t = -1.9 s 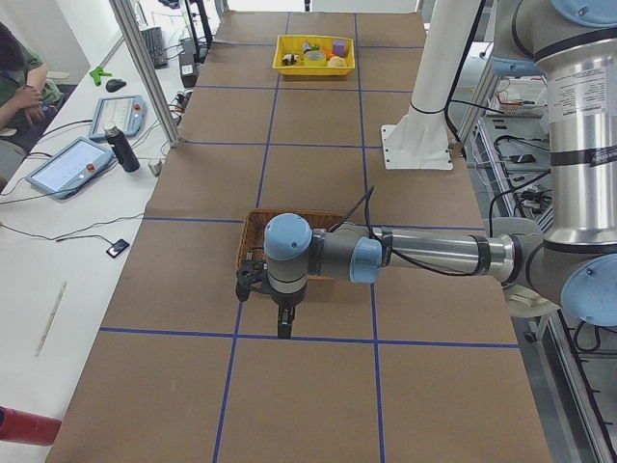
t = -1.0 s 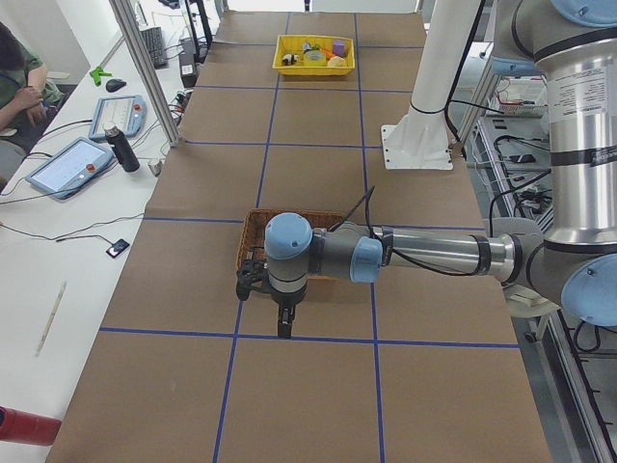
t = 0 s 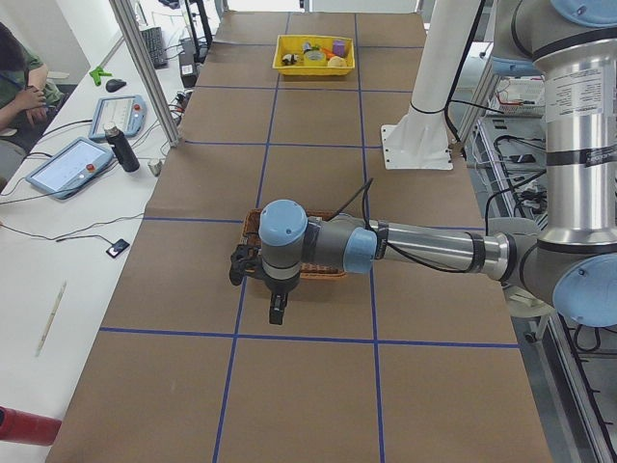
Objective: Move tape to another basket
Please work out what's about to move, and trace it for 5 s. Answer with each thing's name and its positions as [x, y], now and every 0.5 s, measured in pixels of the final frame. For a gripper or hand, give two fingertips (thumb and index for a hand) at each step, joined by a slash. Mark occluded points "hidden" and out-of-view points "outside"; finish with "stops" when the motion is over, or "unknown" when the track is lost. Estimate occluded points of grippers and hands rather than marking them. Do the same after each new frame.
robot's left gripper: [277, 319]/[284, 285] [271, 322]/[278, 289] [270, 323]/[277, 290] [270, 323]/[277, 290] [269, 323]/[276, 290] [269, 321]/[276, 288] [266, 318]/[274, 286] [267, 314]/[274, 282] [266, 314]/[273, 280] [263, 311]/[270, 278] [261, 310]/[269, 277]
robot's right gripper: [301, 9]/[301, 2] [296, 13]/[296, 7] [290, 29]/[293, 23] [295, 49]/[299, 42] [299, 54]/[302, 48] [304, 61]/[306, 54] [308, 63]/[310, 56] [310, 64]/[312, 57] [312, 67]/[314, 60] [314, 67]/[316, 60] [315, 68]/[316, 65]

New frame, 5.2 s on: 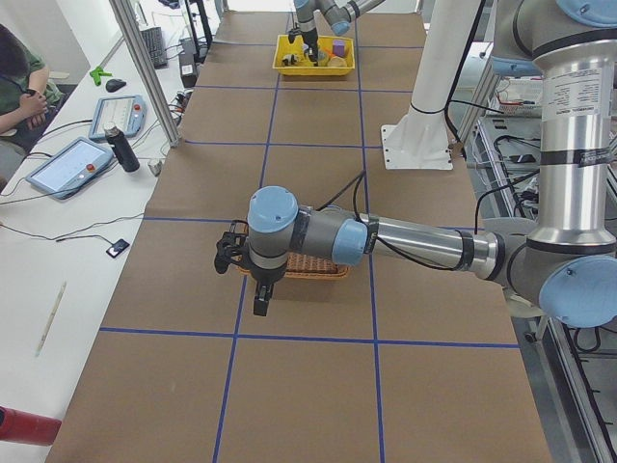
yellow tape roll: [314, 58] [309, 43] [302, 32] [295, 25] [287, 17] [282, 25] [277, 42] [281, 48] [289, 48] [296, 48] [304, 47]
hand on the right: [27, 118]/[30, 128] [27, 117]/[30, 128] [27, 117]/[30, 128] [27, 117]/[30, 128] [28, 118]/[31, 128] [30, 106]/[33, 116] [34, 85]/[36, 94] outside outside outside outside
robot's left gripper: [261, 310]/[269, 277] [261, 310]/[269, 277] [247, 294]/[257, 262] [239, 232]/[244, 199] [240, 204]/[247, 173] [219, 209]/[231, 180] [203, 205]/[219, 178] [201, 191]/[213, 166] [232, 159]/[232, 131] [258, 118]/[249, 92] [272, 97]/[264, 71]
robot's right gripper: [314, 65]/[315, 63] [307, 46]/[308, 44] [297, 34]/[298, 33] [289, 20]/[289, 21] [289, 10]/[289, 12] [282, 27]/[281, 28] [278, 43]/[277, 44] [282, 52]/[281, 55] [288, 44]/[287, 48] [299, 38]/[298, 43] [307, 36]/[306, 41]

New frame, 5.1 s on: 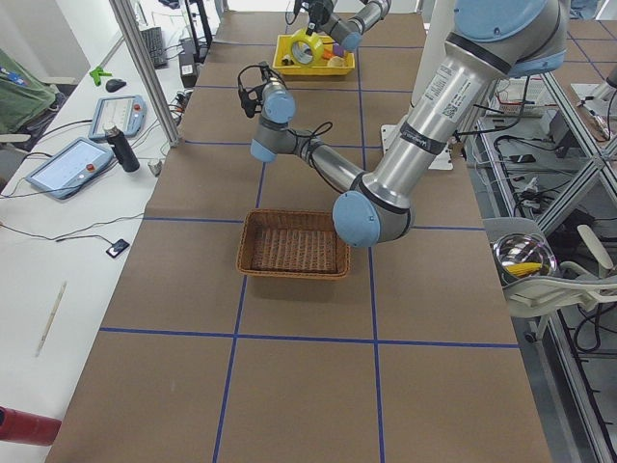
robot's left gripper: [273, 97]/[265, 71] [283, 99]/[276, 75] [297, 89]/[289, 65] [300, 85]/[291, 61] [303, 81]/[294, 57] [304, 78]/[296, 59] [306, 76]/[298, 58] [308, 73]/[302, 59] [308, 70]/[304, 61] [308, 69]/[305, 61] [308, 66]/[306, 59]

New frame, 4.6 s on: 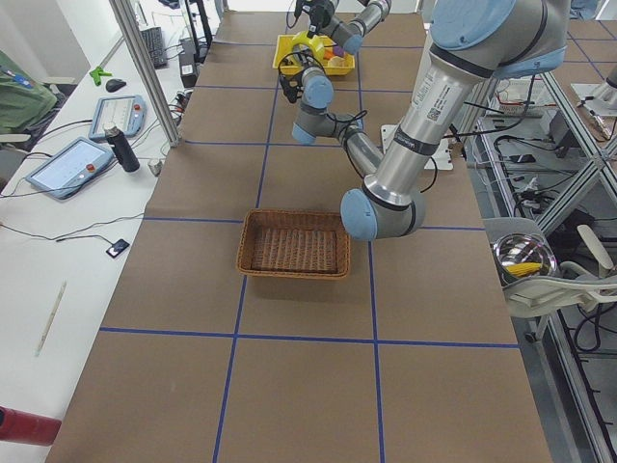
yellow tape roll: [307, 48] [304, 46] [304, 45] [304, 47] [300, 51] [267, 68] [234, 84] [217, 134] [227, 178] [252, 205] [273, 226]
robot's left gripper: [308, 69]/[305, 61] [308, 65]/[306, 59] [309, 65]/[306, 60] [310, 68]/[307, 62] [308, 70]/[306, 65] [281, 79]/[278, 73] [239, 107]/[238, 99] [217, 150]/[216, 142] [227, 213]/[227, 205] [255, 238]/[254, 231] [272, 235]/[272, 230]
robot's right gripper: [308, 39]/[307, 44] [310, 33]/[307, 49] [311, 26]/[307, 49] [306, 23]/[302, 46] [295, 22]/[293, 41] [278, 18]/[277, 30] [263, 11]/[264, 18] [250, 7]/[253, 5] [257, 13]/[259, 5] [270, 18]/[271, 9] [277, 21]/[277, 11]

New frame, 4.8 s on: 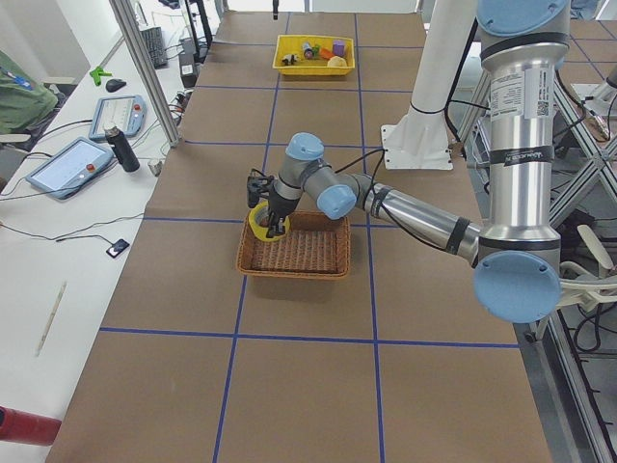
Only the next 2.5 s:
yellow tape roll: [268, 222] [282, 233] [296, 244] hidden hidden hidden
robot's left gripper: [268, 237]/[267, 231] [279, 234]/[278, 228] [287, 248]/[285, 231] [284, 261]/[288, 240] [274, 306]/[278, 277] [277, 342]/[282, 308]
robot's right gripper: [275, 20]/[275, 9] [279, 21]/[280, 11] [282, 22]/[283, 12] [286, 22]/[286, 13] [291, 11]/[291, 3] [298, 1]/outside

